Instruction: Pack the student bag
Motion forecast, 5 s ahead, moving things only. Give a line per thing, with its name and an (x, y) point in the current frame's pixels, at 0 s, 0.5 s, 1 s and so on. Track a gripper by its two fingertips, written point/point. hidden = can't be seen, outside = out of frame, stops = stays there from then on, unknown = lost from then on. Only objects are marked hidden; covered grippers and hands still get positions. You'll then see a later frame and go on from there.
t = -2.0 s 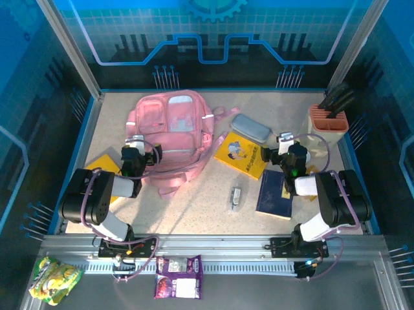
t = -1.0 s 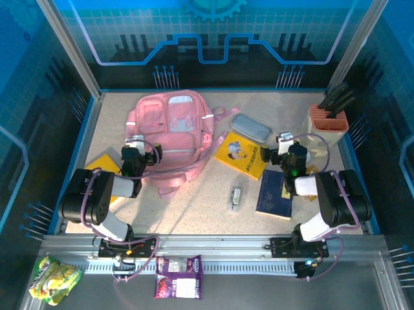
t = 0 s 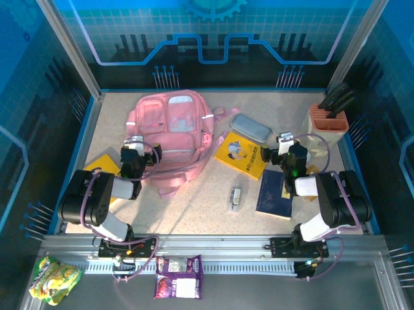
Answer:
pink backpack: (171, 138) (171, 138) (171, 138) (171, 138) (171, 138) (172, 137) (176, 134) (176, 132) (176, 129) (175, 127) (179, 120)
robot's left gripper: (133, 145)/(155, 145) (125, 136)/(148, 133) (127, 146)/(144, 135) (152, 182)/(166, 167) (164, 190)/(177, 174) (167, 187)/(180, 172) (150, 176)/(163, 160) (137, 165)/(150, 149) (161, 174)/(176, 160) (174, 178)/(189, 165) (155, 155)/(169, 142)
robot's right gripper: (265, 146)/(287, 142) (275, 132)/(298, 132) (277, 141)/(293, 150) (232, 155)/(249, 158) (206, 155)/(221, 158) (202, 152)/(208, 153) (195, 163)/(195, 163) (189, 153)/(201, 154) (210, 142)/(222, 146) (212, 136)/(216, 138) (208, 132)/(208, 132)

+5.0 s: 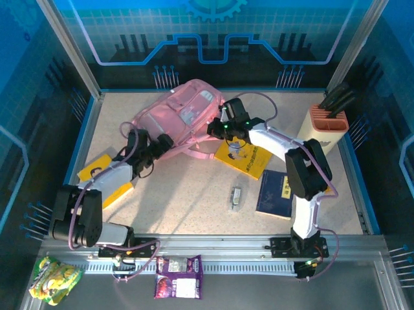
robot's left gripper: (154, 155)/(169, 142) (146, 140)/(162, 131) (178, 164)/(190, 163) (187, 153)/(198, 153) (187, 147)/(195, 147) (188, 142)/(192, 142) (189, 140)/(190, 140) (172, 151)/(173, 151) (187, 157)/(188, 157) (190, 160)/(191, 160) (191, 160)/(192, 160)
robot's right gripper: (208, 132)/(208, 132) (205, 138)/(206, 138) (205, 137)/(205, 137) (203, 135)/(204, 136) (203, 134)/(203, 134) (203, 133)/(203, 134) (204, 131)/(204, 131) (212, 127)/(212, 127) (212, 119)/(212, 119) (216, 135)/(225, 142) (198, 144)/(206, 151)

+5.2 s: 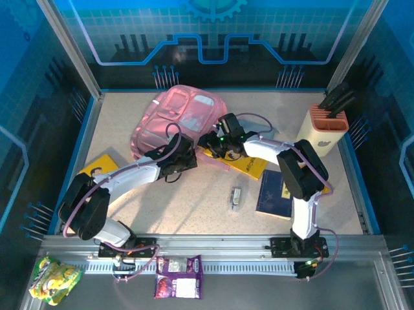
robot's left gripper: (191, 160)/(192, 160) (191, 160)/(192, 160) (183, 164)/(184, 164) (185, 164)/(185, 164) (187, 164)/(187, 164) (181, 165)/(182, 165) (171, 168)/(171, 168) (191, 165)/(192, 165) (195, 164)/(195, 164) (195, 164)/(196, 164) (182, 171)/(183, 171)
robot's right gripper: (198, 146)/(204, 151) (200, 145)/(201, 146) (206, 134)/(207, 135) (211, 138)/(220, 144) (193, 149)/(200, 157) (199, 151)/(200, 152) (206, 137)/(206, 137) (213, 135)/(223, 139) (202, 148)/(216, 151) (207, 149)/(210, 150) (212, 145)/(213, 145)

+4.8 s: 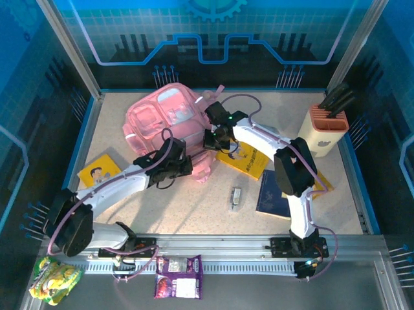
robot's left gripper: (189, 167)/(190, 167) (164, 170)/(164, 170) (148, 162)/(149, 162) (160, 162)/(161, 162) (170, 170)/(170, 170) (174, 172)/(175, 172) (163, 170)/(164, 169) (151, 163)/(151, 163) (136, 152)/(148, 147) (175, 159)/(187, 155) (224, 171)/(236, 166)
robot's right gripper: (208, 148)/(209, 148) (217, 139)/(218, 140) (213, 140)/(214, 140) (212, 137)/(224, 141) (202, 155)/(222, 160) (214, 152)/(216, 152) (217, 147)/(218, 147) (211, 150)/(212, 150) (193, 155)/(206, 157) (236, 142)/(256, 146) (251, 143)/(270, 151)

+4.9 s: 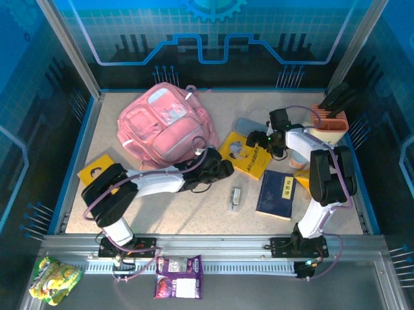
yellow book with cartoon cover: (245, 155) (245, 155) (244, 159) (239, 160) (237, 161) (236, 160) (236, 160) (235, 159) (235, 159) (235, 158) (234, 150)
robot's left gripper: (219, 173)/(230, 168) (228, 167)/(240, 160) (219, 165)/(230, 157) (213, 161)/(225, 154) (221, 171)/(232, 164) (221, 170)/(232, 163) (220, 169)/(230, 162) (220, 169)/(230, 161) (220, 169)/(230, 162) (219, 168)/(229, 161) (208, 157)/(220, 147)
robot's right gripper: (250, 145)/(269, 152) (251, 142)/(270, 149) (249, 151)/(268, 157) (251, 157)/(261, 161) (248, 158)/(262, 162) (243, 159)/(256, 163) (243, 156)/(254, 160) (244, 155)/(251, 158) (246, 156)/(250, 158) (249, 157)/(249, 157) (246, 148)/(246, 148)

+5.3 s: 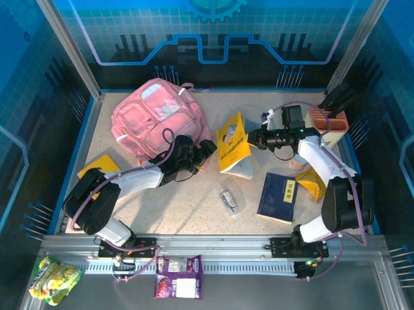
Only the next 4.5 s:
yellow book with cartoon cover: (234, 145) (230, 140) (233, 140) (237, 139) (240, 137) (241, 131) (239, 129) (242, 134) (247, 139) (247, 141)
robot's left gripper: (204, 162)/(215, 148) (216, 156)/(222, 144) (217, 153)/(219, 149) (219, 146)/(220, 144) (228, 139)/(230, 138) (225, 133)/(226, 132) (220, 136)/(221, 135) (205, 143)/(215, 142) (188, 143)/(204, 150) (186, 143)/(199, 151)
robot's right gripper: (244, 141)/(245, 141) (241, 137)/(242, 137) (244, 140)/(244, 141) (244, 144)/(251, 150) (241, 146)/(249, 155) (244, 136)/(244, 146) (245, 143)/(245, 144) (250, 143)/(251, 145) (253, 151)/(254, 152) (253, 151)/(254, 153)

